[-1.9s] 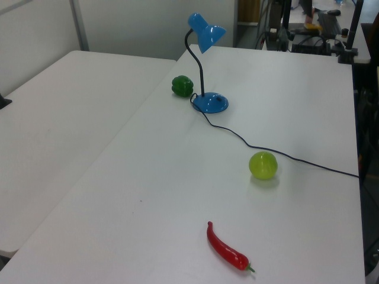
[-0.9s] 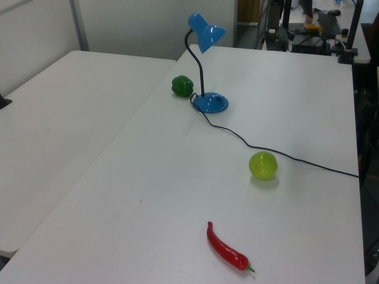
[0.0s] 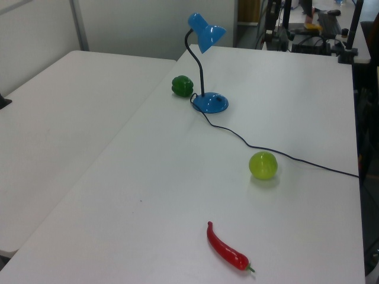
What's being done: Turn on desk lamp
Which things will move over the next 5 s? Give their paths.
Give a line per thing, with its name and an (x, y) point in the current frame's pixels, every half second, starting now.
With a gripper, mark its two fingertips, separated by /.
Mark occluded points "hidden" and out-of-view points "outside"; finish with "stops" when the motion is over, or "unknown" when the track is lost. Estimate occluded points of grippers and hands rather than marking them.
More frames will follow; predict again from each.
gripper: (268, 38)/(267, 41) (267, 40)/(267, 40) (263, 46)/(263, 46) (253, 60)/(253, 61) (244, 73)/(244, 73) (234, 83)/(234, 83) (225, 86)/(225, 86) (222, 88)/(222, 88) (220, 92)/(220, 92) stops

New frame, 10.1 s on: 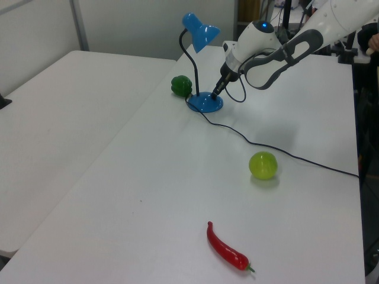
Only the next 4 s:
gripper: (213, 96)/(213, 96) (212, 96)/(212, 96) (212, 96)/(212, 96) (210, 94)/(210, 94) (209, 92)/(209, 92) (216, 87)/(216, 87) (242, 83)/(239, 87) (270, 56)/(262, 65) (275, 38)/(264, 44)

